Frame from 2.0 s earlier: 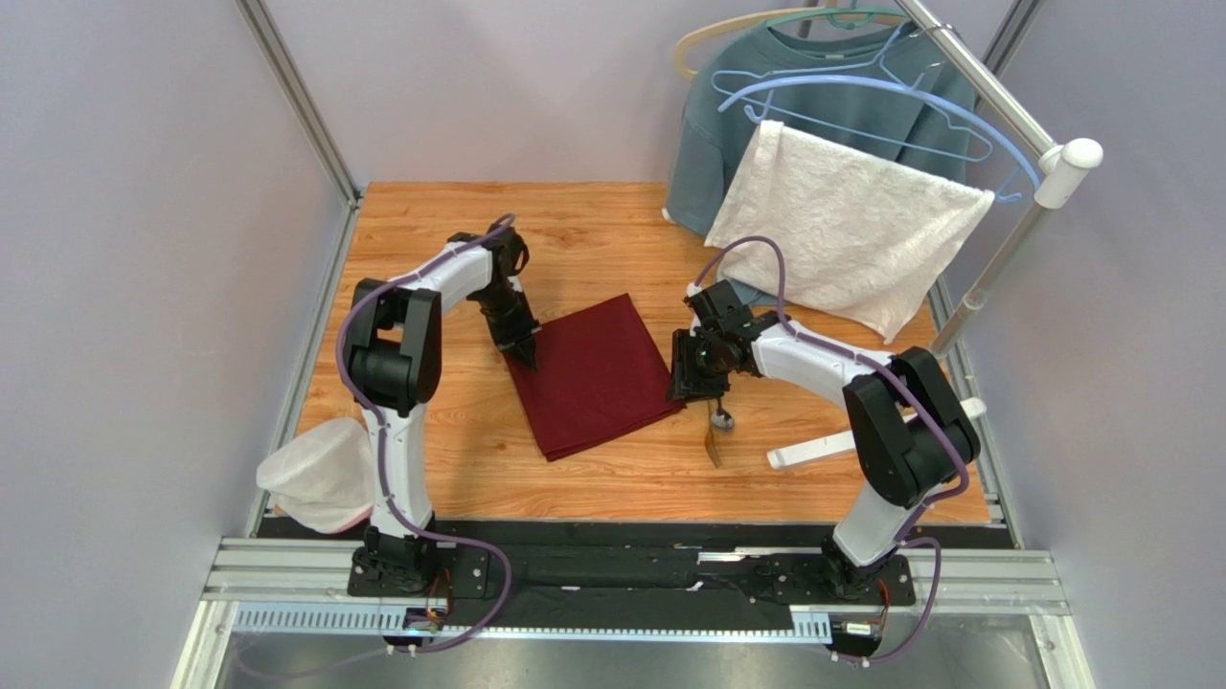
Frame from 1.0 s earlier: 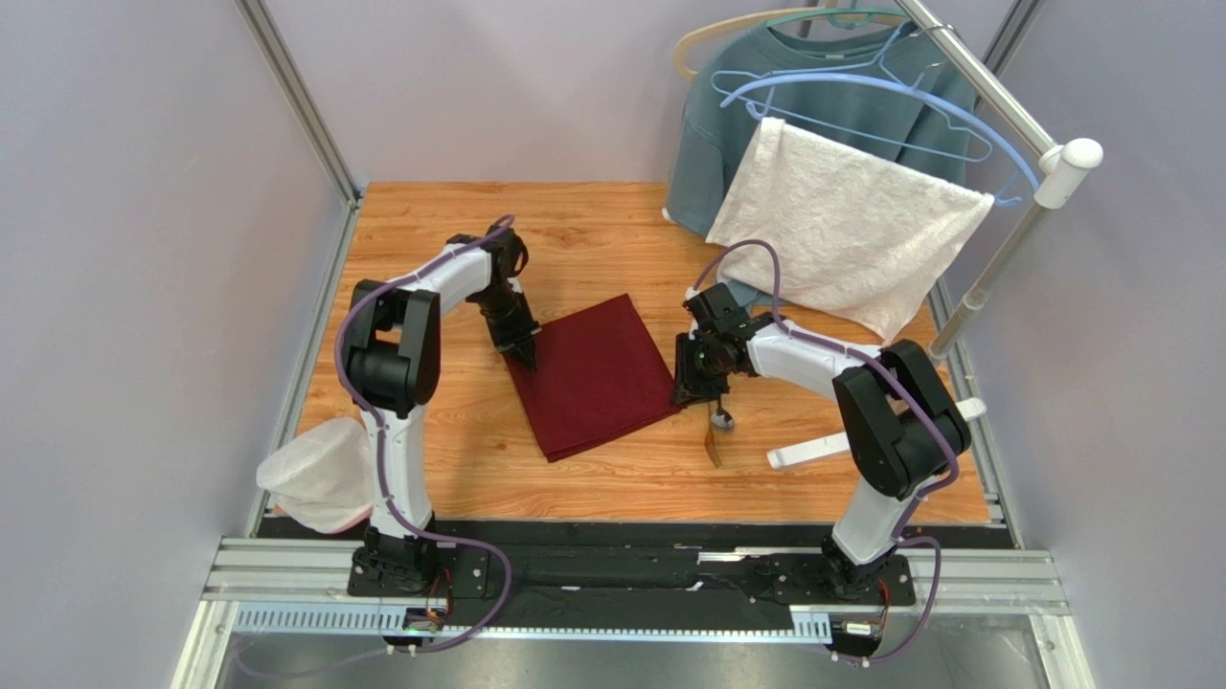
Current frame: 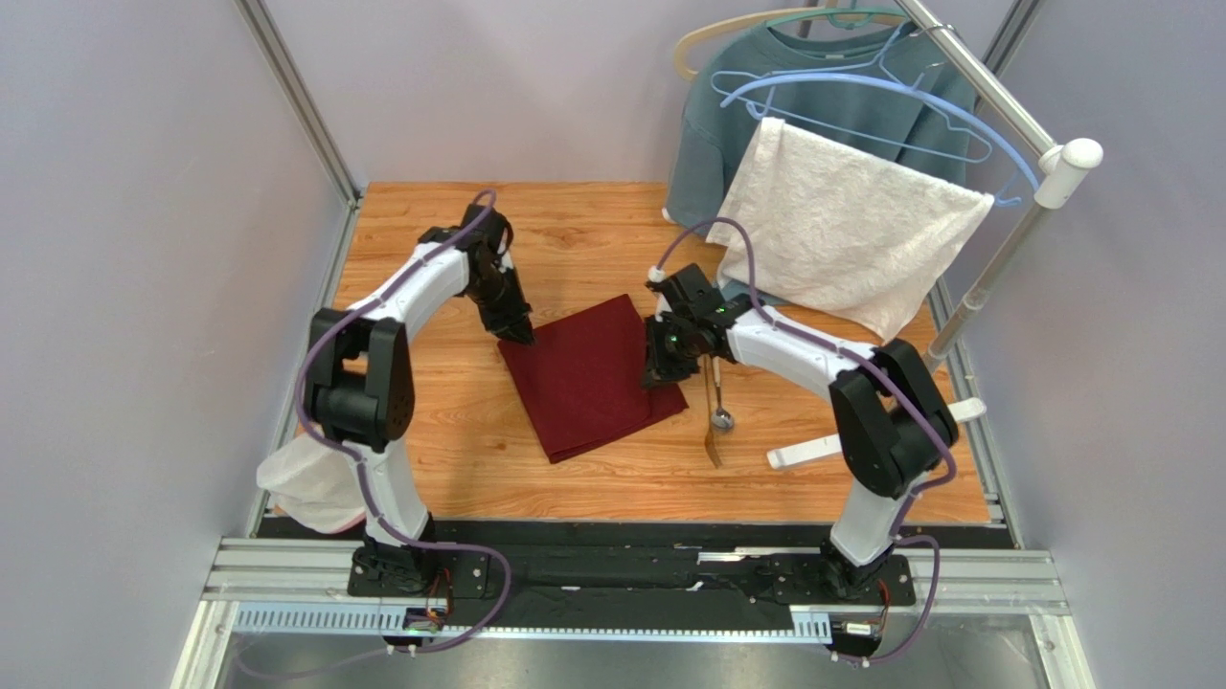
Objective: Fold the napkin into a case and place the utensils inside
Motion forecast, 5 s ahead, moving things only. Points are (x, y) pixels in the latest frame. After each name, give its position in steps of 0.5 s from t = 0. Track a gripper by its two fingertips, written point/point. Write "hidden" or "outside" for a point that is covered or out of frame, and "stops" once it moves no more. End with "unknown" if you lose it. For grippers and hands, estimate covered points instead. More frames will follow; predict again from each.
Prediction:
robot's left gripper: (530, 340)/(533, 339) (498, 343)/(500, 343) (503, 376)/(503, 376) (503, 380)/(503, 380) (531, 388)/(531, 388) (548, 408)/(548, 408) (558, 440)/(558, 440) (556, 434)/(556, 434) (552, 455)/(552, 455) (502, 370)/(517, 360) (503, 344)/(518, 334)
robot's right gripper: (642, 386)/(643, 386) (541, 357)/(542, 357) (523, 345)/(523, 345) (517, 336)/(518, 336) (533, 340)/(550, 345) (601, 304)/(605, 306) (606, 302)/(608, 304) (601, 302)/(606, 305) (595, 292)/(600, 295) (610, 276)/(636, 283) (563, 359)/(598, 345)

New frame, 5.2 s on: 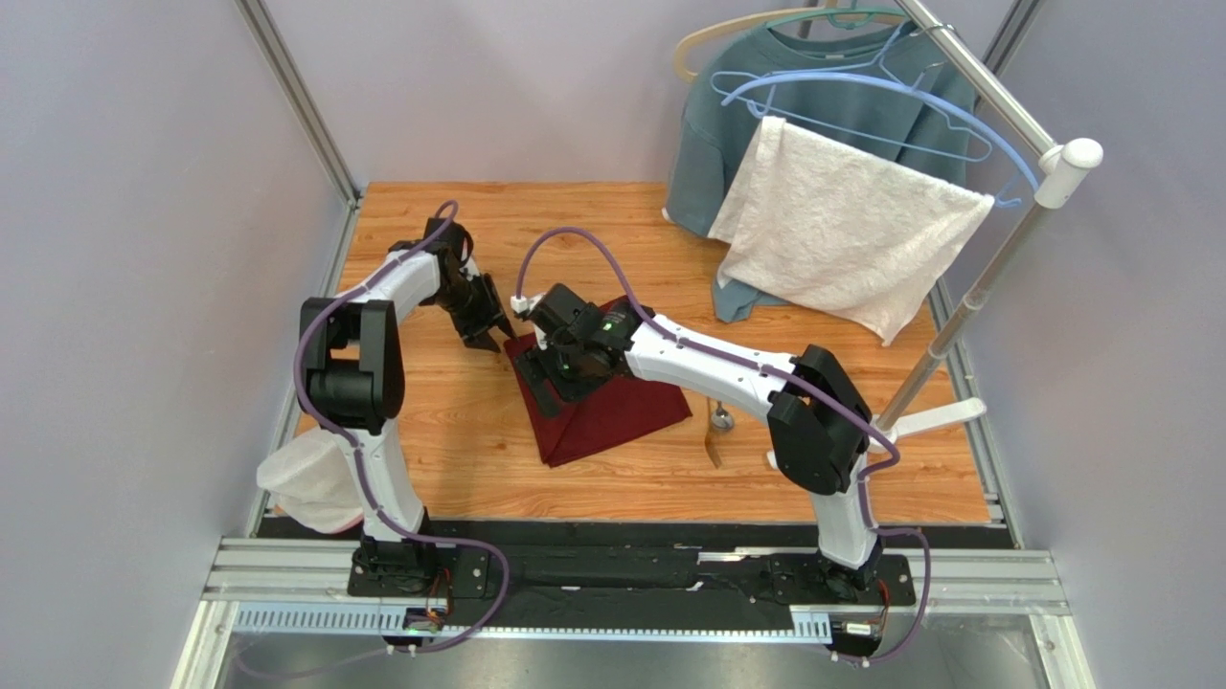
robot's left gripper: (501, 349)/(516, 339) (505, 354)/(520, 346) (509, 368)/(521, 361) (506, 394)/(519, 386) (492, 373)/(505, 364) (482, 359)/(496, 349) (507, 377)/(521, 367) (503, 391)/(517, 381) (498, 387)/(508, 380) (504, 381)/(505, 380) (504, 379)/(504, 379)
robot's right gripper: (546, 411)/(579, 389) (546, 414)/(580, 393) (547, 443)/(579, 419) (556, 450)/(586, 425) (553, 453)/(582, 429) (547, 469)/(566, 450) (542, 468)/(567, 445) (552, 472)/(582, 444) (551, 474)/(581, 445) (554, 472)/(572, 451) (547, 479)/(563, 456)

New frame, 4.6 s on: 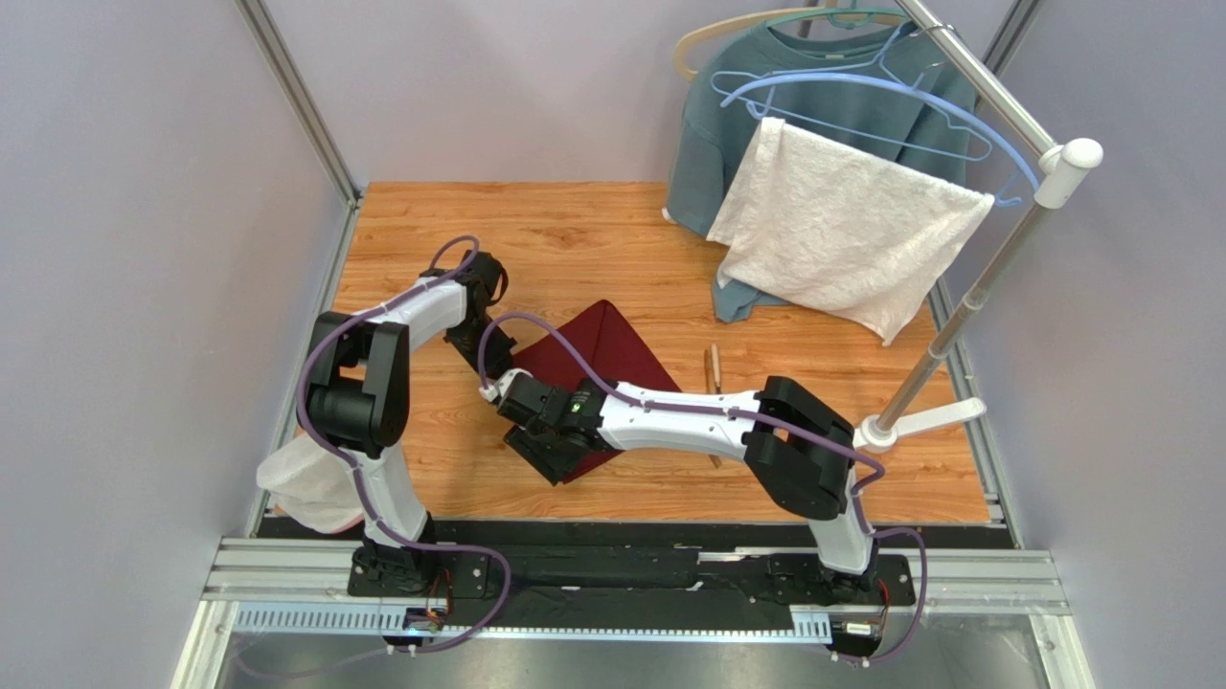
dark red napkin: (592, 390) (592, 390) (591, 390) (581, 390) (532, 397) (402, 405) (476, 412) (516, 392) (529, 383) stops
robot's left gripper: (504, 380)/(504, 380) (504, 379)/(504, 379) (504, 377)/(504, 377) (500, 371)/(500, 371) (462, 349)/(462, 349) (391, 306)/(391, 306) (524, 334)/(524, 334) (572, 323)/(572, 323) (574, 266)/(597, 259) (549, 342)/(560, 340) (602, 417)/(617, 416)
robot's right gripper: (551, 472)/(569, 450) (548, 481)/(562, 458) (550, 474)/(559, 460) (556, 461)/(556, 461) (500, 454)/(500, 454) (421, 444)/(421, 444) (542, 433)/(542, 433) (579, 418)/(579, 418) (605, 427)/(630, 425) (618, 405)/(625, 404) (616, 425)/(626, 425)

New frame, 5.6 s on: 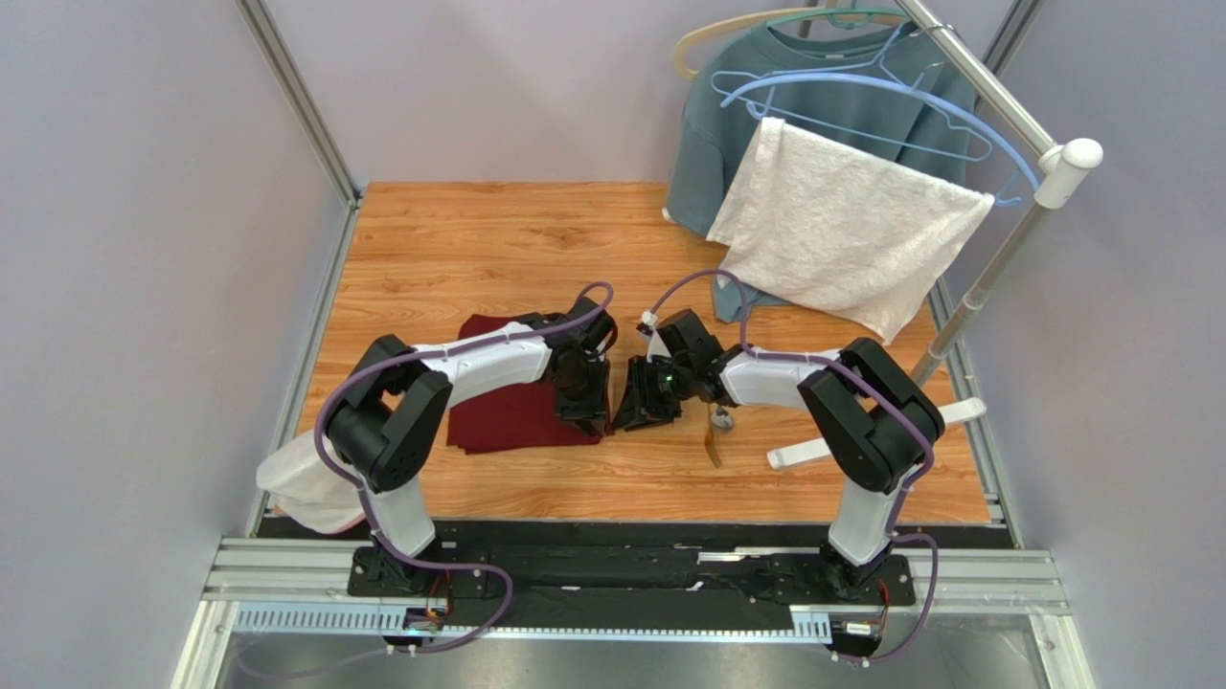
dark red napkin: (531, 381) (532, 382) (535, 383) (536, 385) (536, 385) (565, 378) (585, 371) stops
robot's left gripper: (593, 432)/(604, 432) (599, 433)/(599, 433) (606, 435)/(606, 435) (603, 430)/(610, 430) (541, 373)/(549, 371) (514, 333)/(515, 331) (520, 335)/(520, 335) (515, 336)/(515, 336) (497, 340)/(497, 340) (489, 338)/(490, 337) (464, 337)/(472, 332)
robot's right gripper: (613, 426)/(623, 427) (609, 428)/(610, 429) (605, 436)/(605, 436) (614, 432)/(627, 435) (596, 428)/(615, 430) (624, 425)/(624, 425) (665, 366)/(686, 366) (609, 296)/(617, 297) (592, 296)/(593, 296) (606, 285)/(611, 287) (567, 320)/(605, 306)

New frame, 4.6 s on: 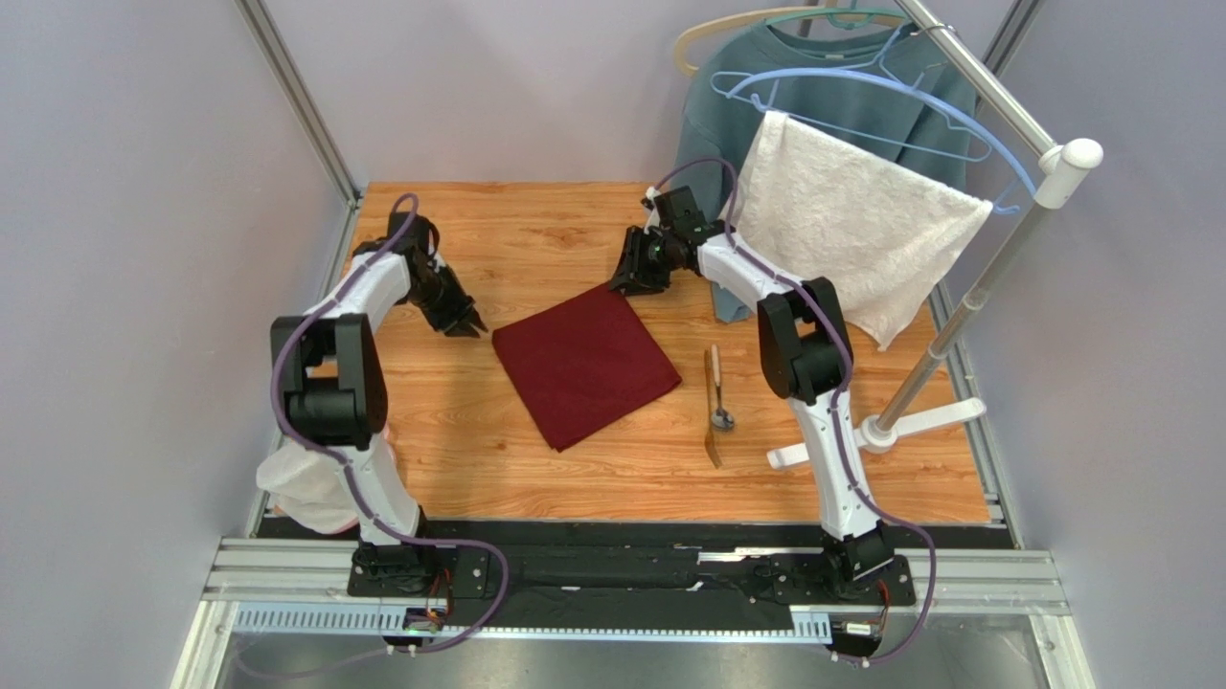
dark red napkin: (586, 366) (586, 366) (586, 366) (585, 367) (567, 384) (569, 389) (567, 392) (567, 394) (569, 400) (582, 400) (594, 397)
robot's left gripper: (479, 333)/(484, 329) (453, 345)/(460, 339) (436, 355)/(444, 349) (444, 363)/(451, 358) (458, 384)/(469, 373) (477, 395)/(488, 382) (483, 394)/(494, 378) (479, 397)/(500, 358) (487, 381)/(495, 367) (505, 375)/(505, 375) (529, 366)/(529, 366)
robot's right gripper: (611, 288)/(624, 292) (541, 365)/(574, 346) (532, 415)/(556, 397) (540, 413)/(553, 402) (526, 419)/(526, 419) (522, 407)/(522, 407) (515, 409)/(515, 409) (516, 411)/(516, 411) (519, 422)/(519, 422) (529, 438)/(529, 438) (552, 429)/(552, 429)

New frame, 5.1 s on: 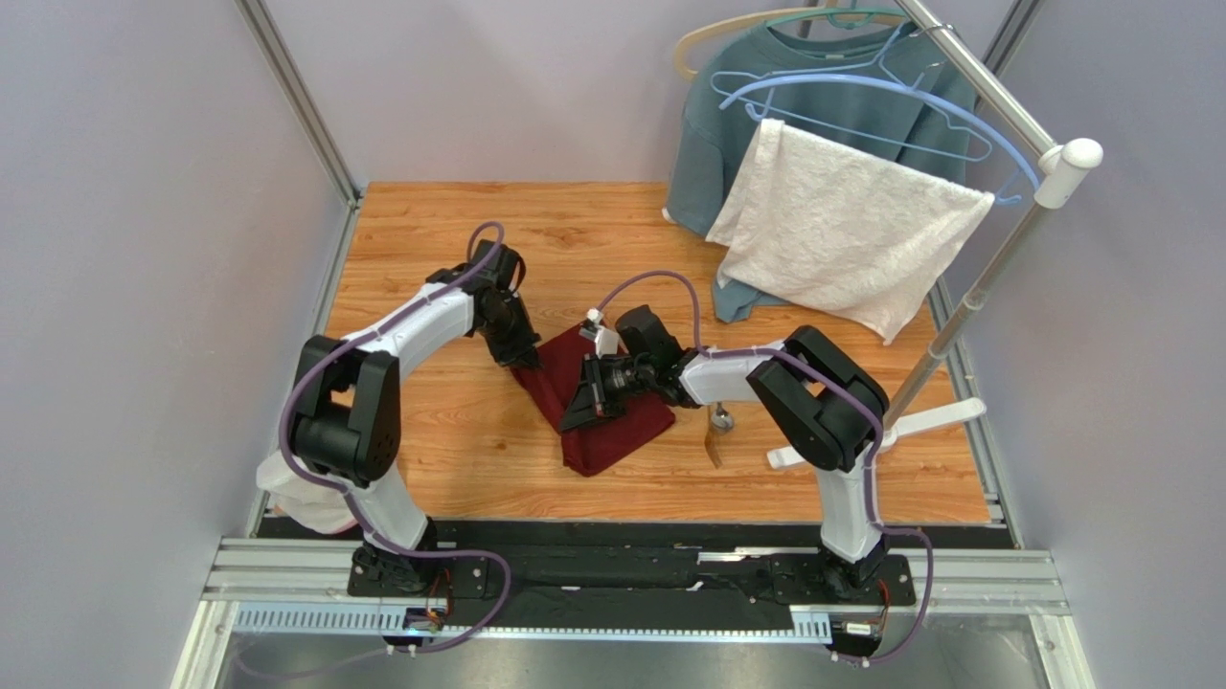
dark red napkin: (598, 396) (607, 391) (611, 386) (614, 383) (617, 381) (619, 381) stops
robot's left gripper: (538, 364)/(538, 364) (558, 363)/(558, 363) (558, 359)/(558, 359) (562, 353)/(562, 353) (577, 346)/(577, 346) (591, 349)/(591, 349) (595, 351)/(595, 351) (596, 350)/(596, 350) (597, 350)/(597, 350) (604, 351)/(604, 351) (610, 346)/(610, 346)
robot's right gripper: (559, 428)/(559, 428) (575, 427)/(575, 427) (586, 413)/(601, 417) (596, 365)/(596, 365) (599, 379)/(599, 379) (598, 379)/(598, 379) (615, 376)/(615, 376) (574, 422)/(574, 422) (624, 440)/(624, 440) (626, 358)/(626, 358) (620, 357)/(620, 357)

